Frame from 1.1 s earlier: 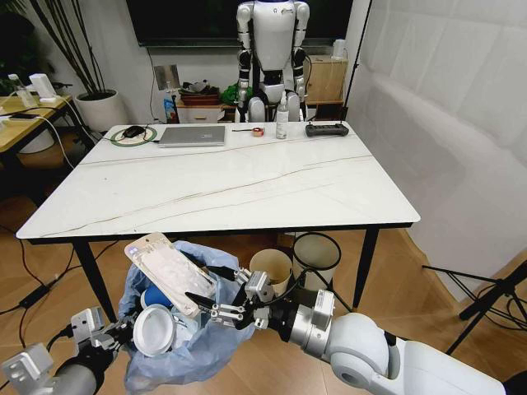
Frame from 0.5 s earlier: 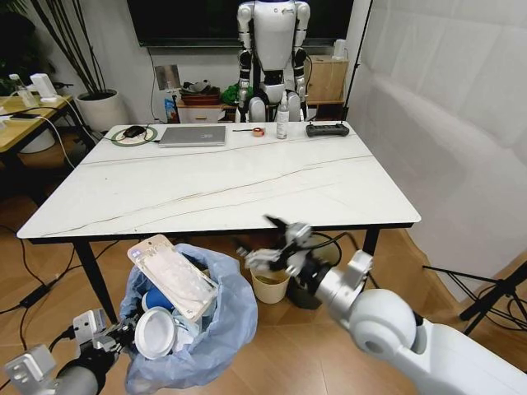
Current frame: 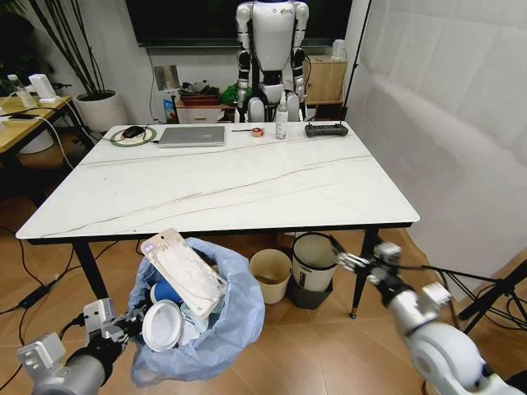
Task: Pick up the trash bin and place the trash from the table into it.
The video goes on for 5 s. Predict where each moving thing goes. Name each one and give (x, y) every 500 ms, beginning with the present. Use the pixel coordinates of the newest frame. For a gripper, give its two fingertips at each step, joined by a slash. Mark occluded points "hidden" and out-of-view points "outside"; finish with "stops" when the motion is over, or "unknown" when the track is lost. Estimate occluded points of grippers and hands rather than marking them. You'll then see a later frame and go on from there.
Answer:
trash bin with blue liner: (196, 311) (191, 312) (187, 314) (185, 316) (182, 318) (179, 321) (175, 327) (176, 329) (177, 329) (181, 334) (181, 342)
flat plastic package: (184, 272) (182, 278) (181, 283) (178, 286) (175, 290) (173, 294) (170, 300) (171, 303) (171, 303) (177, 309) (180, 319)
cup with white lid: (167, 325) (164, 327) (161, 329) (158, 330) (156, 332) (153, 335) (152, 341) (153, 343) (155, 341) (162, 346) (164, 353)
blue paper cup: (169, 291) (167, 294) (164, 297) (161, 299) (158, 301) (155, 305) (152, 311) (154, 314) (155, 315) (162, 321) (163, 330)
robot's left gripper: (147, 301)/(147, 301) (149, 300)/(149, 300) (141, 304)/(142, 304) (137, 306)/(137, 306) (138, 306)/(138, 306) (135, 313)/(135, 313) (132, 322)/(132, 322) (134, 325)/(134, 325) (135, 325)/(135, 325) (144, 338)/(144, 337) (146, 346)/(146, 346)
robot's right gripper: (359, 230)/(330, 237) (419, 264)/(384, 267) stops

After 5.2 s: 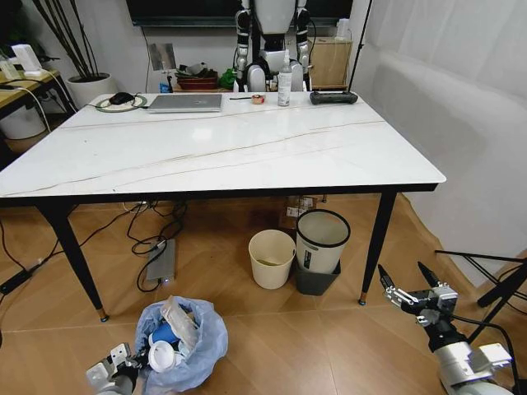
trash bin with blue liner: (181, 345) (182, 345) (180, 348) (177, 351) (178, 352) (179, 354) (178, 355) stops
flat plastic package: (180, 323) (181, 323) (180, 327) (179, 331) (179, 332) (184, 339) (187, 344) stops
cup with white lid: (165, 356) (166, 357) (164, 360) (163, 363) (164, 363) (165, 368) stops
blue paper cup: (164, 334) (165, 334) (163, 338) (161, 341) (162, 342) (165, 345) stops
robot's left gripper: (145, 348)/(145, 348) (146, 350)/(147, 350) (143, 351)/(143, 351) (142, 357)/(142, 356) (143, 357)/(143, 357) (142, 359)/(147, 355) (142, 354)/(150, 349) (121, 348)/(141, 335) (102, 346)/(134, 333) (108, 285)/(145, 283) (108, 284)/(144, 282)

